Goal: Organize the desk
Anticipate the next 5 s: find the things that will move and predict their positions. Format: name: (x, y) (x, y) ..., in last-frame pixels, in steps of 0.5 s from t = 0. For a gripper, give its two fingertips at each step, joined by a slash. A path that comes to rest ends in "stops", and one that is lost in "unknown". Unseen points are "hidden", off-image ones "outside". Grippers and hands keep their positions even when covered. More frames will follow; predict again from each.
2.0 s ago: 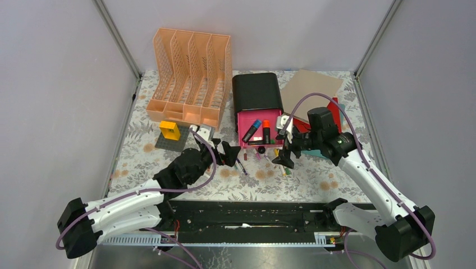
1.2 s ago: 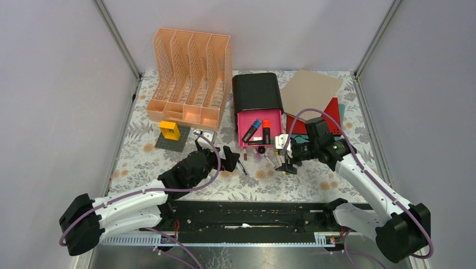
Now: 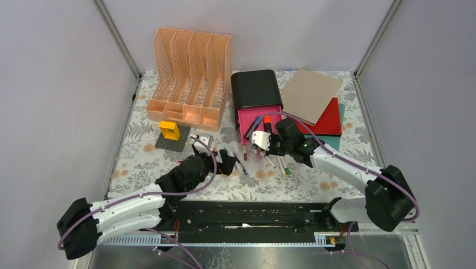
black drawer cabinet: (257, 96) (253, 85) stops
pink drawer with black knob: (261, 125) (255, 111) (255, 111) (255, 111) (255, 107) (255, 99) (254, 93) stops
blue-capped black highlighter: (253, 127) (248, 114) (248, 114) (248, 114) (247, 110) (247, 104) hidden hidden hidden hidden hidden
orange-capped black highlighter: (268, 127) (262, 113) (262, 113) (262, 113) (262, 109) (261, 103) hidden hidden hidden hidden hidden
robot's right gripper: (270, 146)/(270, 143) (258, 123)/(260, 118) (255, 139)/(257, 119) (265, 149)/(265, 146) (262, 136)/(263, 130) (256, 120)/(259, 107) (255, 111)/(259, 98) (250, 111)/(260, 93) (250, 115)/(259, 96) (256, 113)/(257, 112) (260, 107)/(260, 106)

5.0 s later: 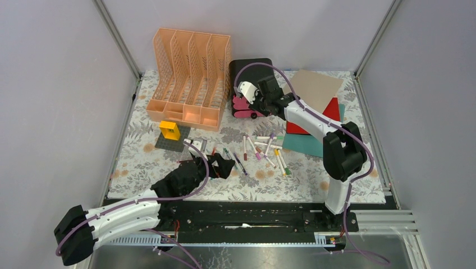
robot's left gripper: (217, 156)/(234, 161) (220, 157)/(237, 161) (229, 151)/(242, 156) (237, 140)/(249, 143) (239, 130)/(254, 129) (240, 129)/(256, 126) (242, 126)/(255, 120) (248, 115)/(258, 109) (249, 111)/(256, 105) (252, 107)/(256, 103) (254, 107)/(257, 103)
robot's right gripper: (260, 108)/(260, 107) (257, 107)/(263, 96) (258, 119)/(268, 99) (278, 154)/(287, 132) (283, 146)/(296, 128) (291, 140)/(306, 124) stops

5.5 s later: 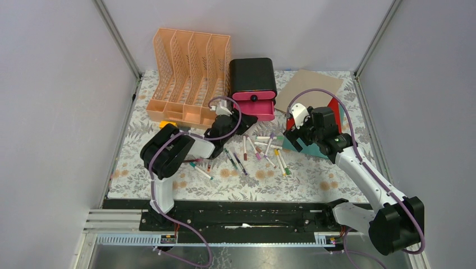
robot's left gripper: (253, 120)/(256, 117) (246, 124)/(258, 117) (229, 121)/(245, 120) (213, 134)/(232, 134) (218, 151)/(235, 148) (229, 168)/(244, 164) (228, 165)/(240, 162) (227, 163)/(238, 161) (229, 160)/(237, 159) (226, 161)/(237, 158) (225, 161)/(234, 160)
robot's right gripper: (292, 140)/(307, 124) (292, 140)/(307, 124) (291, 141)/(305, 125) (288, 146)/(301, 129) stops

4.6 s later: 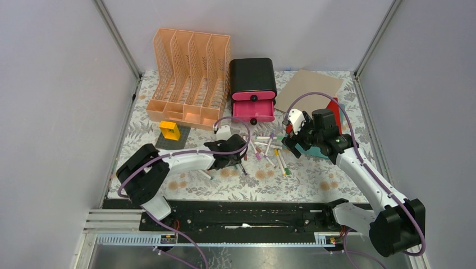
green pen: (231, 158) (231, 158) (231, 158) (231, 154) hidden hidden hidden (256, 110) stops
robot's left gripper: (226, 160)/(236, 158) (225, 161)/(233, 159) (230, 159)/(231, 159) (230, 155)/(231, 155) (244, 129)/(245, 130) (257, 107)/(257, 108) (250, 102)/(255, 110) (233, 98)/(251, 112) (216, 119)/(235, 126) (191, 126)/(213, 131) (180, 124)/(203, 126)
robot's right gripper: (287, 147)/(300, 130) (287, 148)/(300, 130) (288, 148)/(300, 130) (288, 148)/(300, 130) (288, 148)/(300, 130) (287, 148)/(299, 130) (287, 149)/(299, 131) (283, 153)/(293, 135) (273, 160)/(280, 143) (250, 167)/(257, 150) (236, 168)/(249, 154)

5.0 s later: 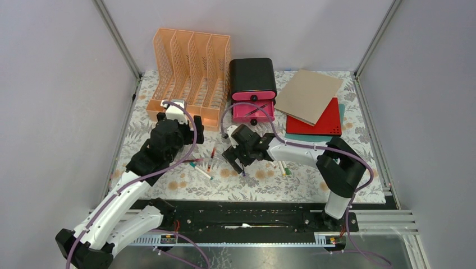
dark blue pen: (242, 164) (242, 164) (242, 163) (243, 163) (244, 164) hidden hidden hidden hidden (252, 111) (252, 111)
robot's left gripper: (179, 124)/(203, 126) (179, 124)/(202, 126) (179, 124)/(203, 126) (180, 124)/(203, 126) (179, 124)/(202, 126) (179, 124)/(202, 126) (180, 124)/(203, 126) (181, 124)/(203, 126) (181, 124)/(204, 127) (197, 128)/(216, 131) (209, 151)/(225, 148)
robot's right gripper: (235, 168)/(249, 154) (239, 164)/(244, 160) (240, 163)/(242, 161) (241, 163)/(242, 161) (241, 163)/(242, 162) (243, 147)/(244, 145) (253, 115)/(254, 113) (254, 111)/(255, 109) (253, 118)/(256, 102) (256, 135)/(263, 112) (269, 159)/(276, 138)

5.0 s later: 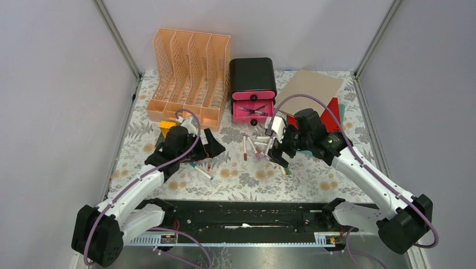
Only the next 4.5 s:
red pen: (211, 158) (211, 158) (211, 158) (213, 158) (217, 157) (227, 150) (237, 140) (242, 132) (245, 133) (247, 136)
robot's left gripper: (209, 152)/(225, 148) (208, 160)/(228, 158) (207, 162)/(222, 161) (212, 162)/(217, 162) (216, 162)/(217, 162) (226, 154)/(227, 154) (239, 147)/(240, 147) (245, 142)/(245, 143) (249, 146)/(250, 146) (249, 145)/(250, 145)
robot's right gripper: (270, 160)/(276, 138) (271, 160)/(278, 138) (272, 160)/(278, 139) (272, 160)/(278, 139) (272, 160)/(278, 139) (269, 163)/(274, 142) (258, 162)/(264, 144) (242, 136)/(250, 126) (242, 132)/(244, 130) (243, 133)/(244, 133)

